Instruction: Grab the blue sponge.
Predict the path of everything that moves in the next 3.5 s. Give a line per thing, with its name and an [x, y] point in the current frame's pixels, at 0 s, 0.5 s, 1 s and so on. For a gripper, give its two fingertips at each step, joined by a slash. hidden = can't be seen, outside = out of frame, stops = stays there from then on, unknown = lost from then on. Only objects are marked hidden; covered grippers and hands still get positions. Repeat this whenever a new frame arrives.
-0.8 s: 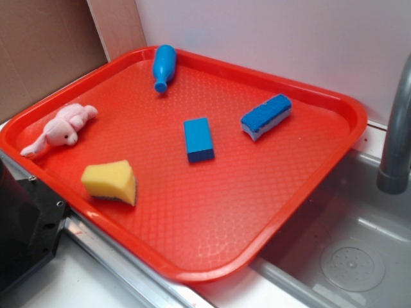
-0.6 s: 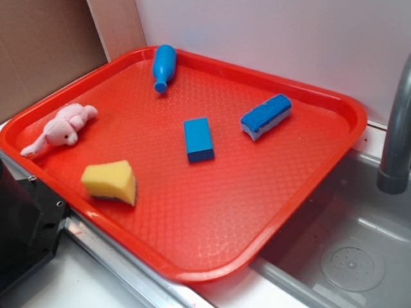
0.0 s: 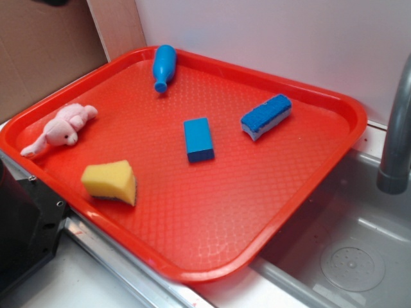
blue sponge: [266, 117] [266, 117] [266, 117] [266, 117] [272, 117] [272, 118] [210, 68] [126, 25]
robot's right gripper: outside/[64, 0] [139, 43]/[186, 53] [209, 88]/[259, 96] [239, 111]/[288, 121] [248, 120]/[295, 133] [260, 122]/[293, 130] [214, 76]/[243, 85] [131, 31]/[158, 37]

